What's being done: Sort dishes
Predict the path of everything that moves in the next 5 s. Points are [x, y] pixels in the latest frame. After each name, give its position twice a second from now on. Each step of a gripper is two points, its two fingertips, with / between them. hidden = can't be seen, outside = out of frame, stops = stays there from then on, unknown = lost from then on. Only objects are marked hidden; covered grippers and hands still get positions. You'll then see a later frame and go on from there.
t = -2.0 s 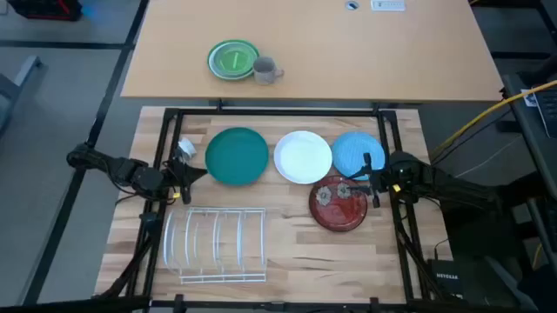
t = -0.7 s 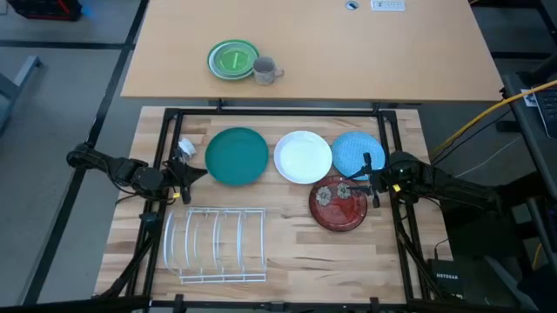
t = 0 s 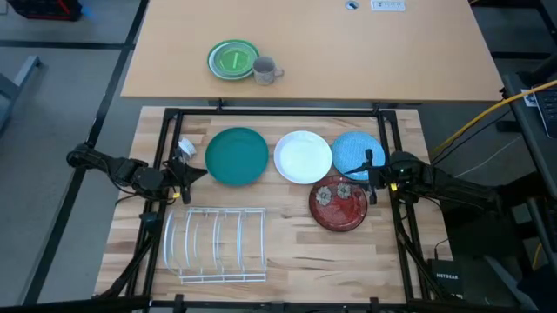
robot's right gripper: [345, 182]/[344, 174] [345, 178]/[344, 171] [342, 176]/[341, 169] [337, 166]/[338, 159] [341, 171]/[343, 164] [335, 205]/[335, 199] [336, 232]/[335, 225] [340, 239]/[340, 232] [336, 241]/[336, 234] [338, 230]/[338, 223] [336, 221]/[338, 214]

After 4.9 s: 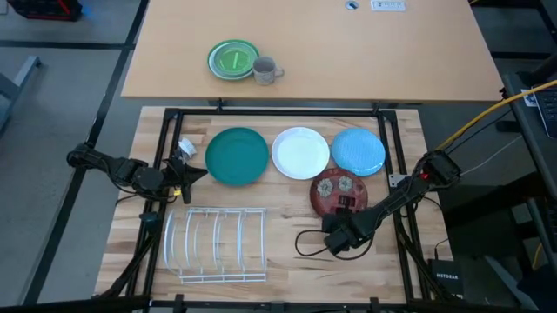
red floral plate: [339, 196] [339, 194] [339, 188] [329, 197] [321, 203] [317, 203] [310, 194] [287, 182] [269, 175] [260, 165] [252, 155]
light blue plate: [358, 151] [358, 151] [354, 137] stops
robot's left gripper: [208, 172]/[208, 172] [208, 172]/[208, 172] [208, 172]/[208, 172] [208, 172]/[208, 172] [208, 171]/[208, 172] [209, 170]/[209, 170] [209, 169]/[209, 170] [209, 170]/[209, 170] [209, 166]/[209, 166] [201, 167]/[201, 169] [200, 161]/[199, 172]
robot's right gripper: [337, 221]/[338, 214] [336, 220]/[337, 215] [333, 214]/[333, 213] [324, 221]/[324, 220] [318, 223]/[318, 223] [316, 220]/[316, 219] [308, 208]/[308, 208] [289, 199]/[289, 198] [274, 197]/[274, 197] [260, 183]/[261, 183] [244, 175]/[244, 174]

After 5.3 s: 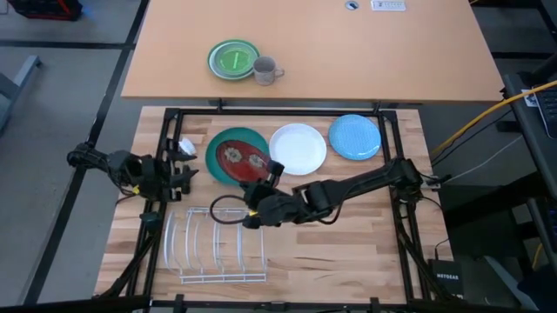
red floral plate: [245, 163] [241, 174] [238, 183] [238, 185] [241, 185] [243, 185] [240, 182] [225, 192] [205, 231] [211, 244] [216, 244]
robot's left gripper: [198, 160]/[199, 172] [198, 164]/[200, 176] [210, 178]/[209, 190] [221, 182]/[218, 193] [225, 185]/[223, 191] [223, 192]/[223, 192] [222, 189]/[222, 190] [203, 195]/[203, 196] [176, 224]/[175, 225] [193, 236]/[193, 236] [197, 230]/[197, 230]
robot's right gripper: [241, 182]/[241, 181] [237, 191]/[238, 191] [236, 198]/[236, 198] [234, 201]/[234, 201] [232, 203]/[233, 202] [232, 205]/[232, 203] [226, 204]/[227, 197] [239, 207]/[238, 200] [245, 207]/[243, 200] [250, 209]/[250, 202] [260, 221]/[261, 214]

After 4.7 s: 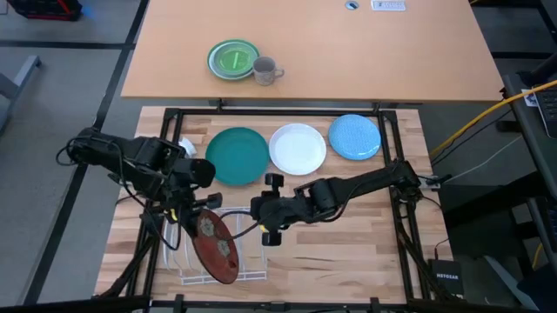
red floral plate: [214, 246] [218, 243] [222, 242] [227, 243] [232, 244] [235, 245] [235, 244] [234, 243] stops
robot's left gripper: [195, 235]/[195, 235] [199, 229]/[198, 229] [204, 232]/[204, 232] [211, 235]/[211, 235] [220, 238]/[219, 238] [226, 238]/[222, 239] [230, 235]/[223, 238] [225, 232]/[218, 235] [222, 228]/[215, 231] [218, 226]/[211, 229] [212, 215]/[204, 219]
robot's right gripper: [254, 212]/[255, 205] [262, 227]/[263, 221] [260, 232]/[263, 226] stops

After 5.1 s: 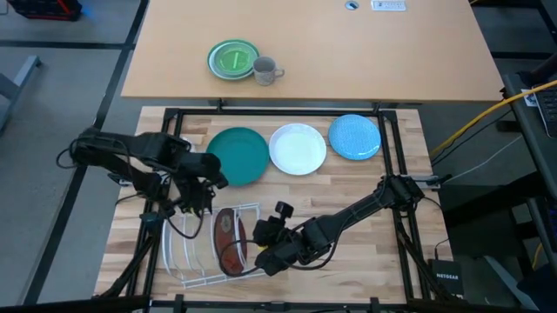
robot's left gripper: [210, 213]/[202, 217] [201, 209]/[193, 214] [201, 208]/[193, 213] [204, 203]/[197, 209] [207, 197]/[201, 203] stops
robot's right gripper: [257, 231]/[259, 225] [266, 221]/[268, 215] [289, 183]/[290, 177] [313, 131]/[315, 125] [356, 152]/[357, 147] [345, 158]/[346, 154] [343, 155]/[345, 151] [342, 155]/[344, 151] [348, 158]/[350, 154] [351, 154]/[353, 150] [351, 150]/[351, 150]

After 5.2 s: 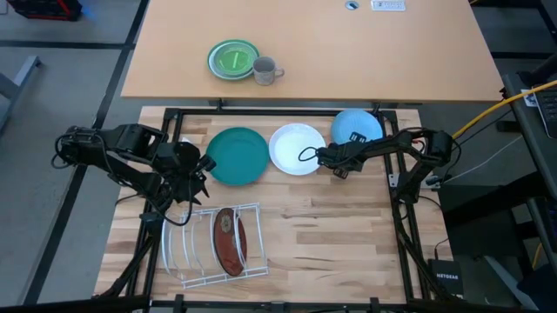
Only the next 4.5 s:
light blue plate: [357, 131] [352, 141] [352, 154] [348, 171] [329, 186] [312, 194] [300, 200] [292, 203] [287, 204] [282, 205]
robot's left gripper: [208, 197]/[201, 203] [208, 197]/[201, 203] [208, 197]/[202, 203] [215, 197]/[209, 203] [235, 200]/[229, 207] [264, 204]/[259, 210] [259, 203]/[253, 209] [237, 192]/[232, 199] [244, 192]/[239, 200] [263, 197]/[258, 203]
robot's right gripper: [350, 153]/[350, 152] [345, 160]/[345, 160] [347, 175]/[347, 175] [344, 198]/[344, 197] [325, 212]/[325, 212] [313, 215]/[313, 215] [303, 218]/[303, 218] [296, 215]/[296, 215] [289, 218]/[289, 218] [287, 218]/[287, 218]

